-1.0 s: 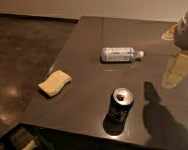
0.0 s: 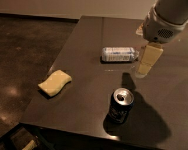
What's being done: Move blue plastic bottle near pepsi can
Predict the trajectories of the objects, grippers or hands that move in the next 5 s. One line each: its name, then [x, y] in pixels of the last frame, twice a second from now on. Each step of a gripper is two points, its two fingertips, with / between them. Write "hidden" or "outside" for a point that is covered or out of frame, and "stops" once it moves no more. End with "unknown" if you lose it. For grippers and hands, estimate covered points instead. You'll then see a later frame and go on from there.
clear plastic bottle with blue and white label: [122, 54] [122, 54] [122, 54] [122, 54] [122, 54] [122, 55] [123, 56] [127, 55] [132, 55] [132, 66] [132, 80]
robot gripper: [140, 76]/[138, 33] [123, 69]/[122, 33] [120, 65]/[120, 34] [122, 62]/[122, 35] [125, 63]/[123, 37] [125, 63]/[124, 45] [126, 60]/[125, 51] [131, 60]/[130, 50] [136, 61]/[134, 50] [137, 73]/[135, 60] [137, 88]/[134, 74]

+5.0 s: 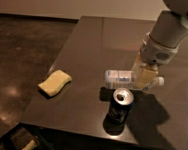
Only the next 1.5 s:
clear plastic bottle with blue and white label: [132, 80] [132, 90] [133, 92] [133, 92]
robot gripper: [137, 88]/[134, 74] [138, 98]/[134, 83] [138, 101]/[134, 85] [138, 101]/[134, 85]

